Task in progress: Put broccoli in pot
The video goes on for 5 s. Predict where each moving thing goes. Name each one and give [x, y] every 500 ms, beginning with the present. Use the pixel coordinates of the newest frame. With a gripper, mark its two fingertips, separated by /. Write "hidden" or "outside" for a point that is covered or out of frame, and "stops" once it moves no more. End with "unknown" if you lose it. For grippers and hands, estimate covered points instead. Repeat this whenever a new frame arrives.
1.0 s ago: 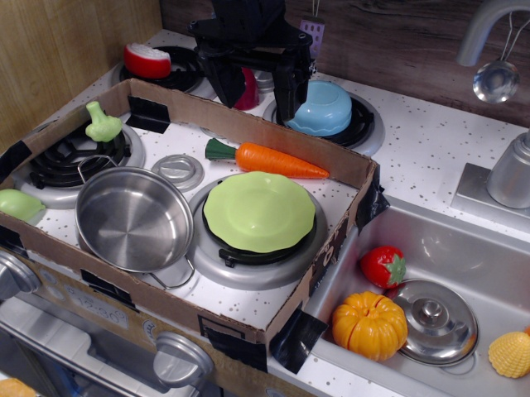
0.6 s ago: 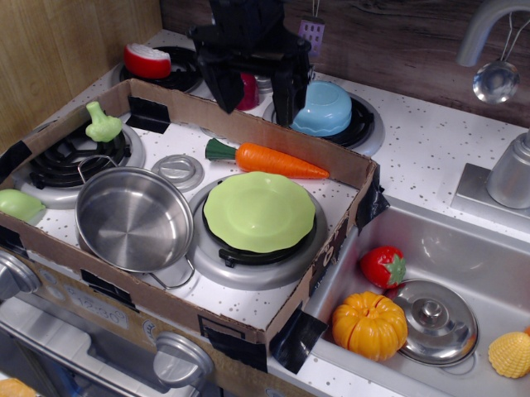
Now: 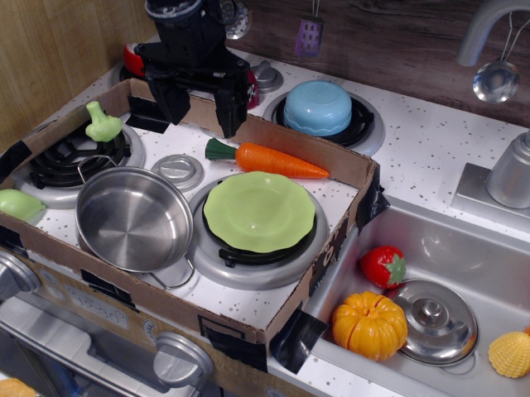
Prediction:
green toy broccoli: [103, 124] [103, 124] [103, 124] [103, 124] [103, 122] [104, 122] [108, 122] [128, 131] [143, 104] [160, 82] [157, 133]
black robot gripper: [176, 122]/[229, 136] [136, 96]/[186, 110] [100, 75]/[148, 90] [81, 95]/[129, 109] [74, 110]/[118, 120] [77, 111]/[123, 120] [89, 126]/[132, 134] [111, 133]/[132, 138] [123, 103]/[144, 108] [140, 79]/[164, 84] [137, 135]/[163, 137]

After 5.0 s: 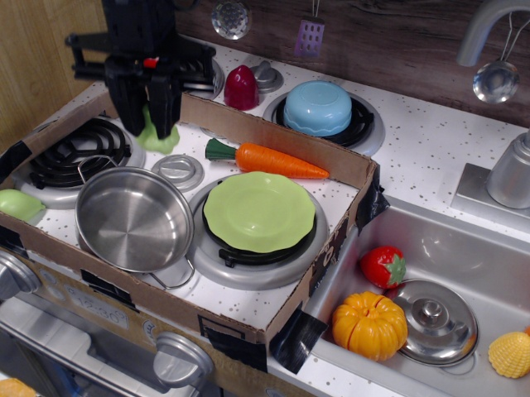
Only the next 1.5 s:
green toy broccoli: [157, 133] [148, 174] [166, 242] [167, 244]
black robot gripper: [137, 135]/[163, 137] [118, 168]/[151, 170] [93, 189]/[151, 188] [87, 179]/[157, 179]

